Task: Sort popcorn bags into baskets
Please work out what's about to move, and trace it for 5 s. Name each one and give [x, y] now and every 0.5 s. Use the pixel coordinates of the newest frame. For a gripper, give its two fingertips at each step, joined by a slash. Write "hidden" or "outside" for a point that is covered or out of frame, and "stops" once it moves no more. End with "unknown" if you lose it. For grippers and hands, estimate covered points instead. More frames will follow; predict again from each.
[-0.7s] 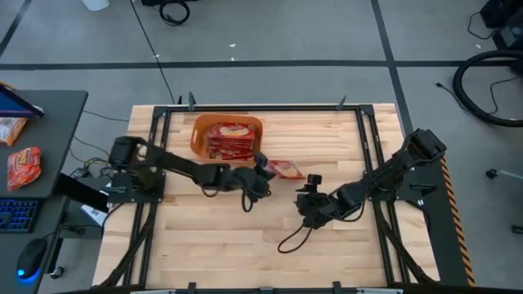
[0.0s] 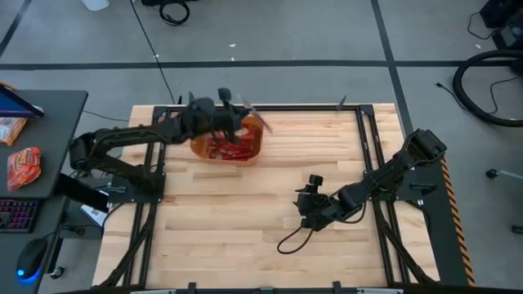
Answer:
red popcorn bag: [257, 115] [236, 116] [226, 120] [231, 128] stops
robot's left gripper: [253, 109]/[253, 110] [229, 128]/[229, 128] [216, 149]/[216, 149] [239, 133]/[239, 134] [248, 129]/[248, 129] [252, 122]/[255, 126] [256, 137]/[258, 146] [246, 143]/[248, 151] [246, 145]/[248, 154] [247, 145]/[248, 153] [237, 147]/[239, 156]
robot's right gripper: [293, 202]/[295, 191] [294, 202]/[296, 191] [293, 202]/[295, 192] [292, 202]/[295, 192] [290, 203]/[292, 192] [292, 203]/[294, 192] [299, 196]/[301, 188] [309, 187]/[310, 183] [308, 182]/[309, 177] [308, 180]/[309, 175] [313, 181]/[313, 177]

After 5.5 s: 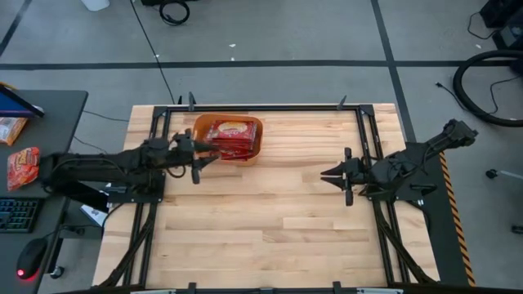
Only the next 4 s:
robot's left gripper: [219, 148]/[221, 156] [207, 146]/[210, 153] [203, 148]/[205, 156] stops
robot's right gripper: [320, 178]/[320, 174] [325, 174]/[326, 170] [332, 170]/[332, 166] [330, 175]/[330, 171] stops

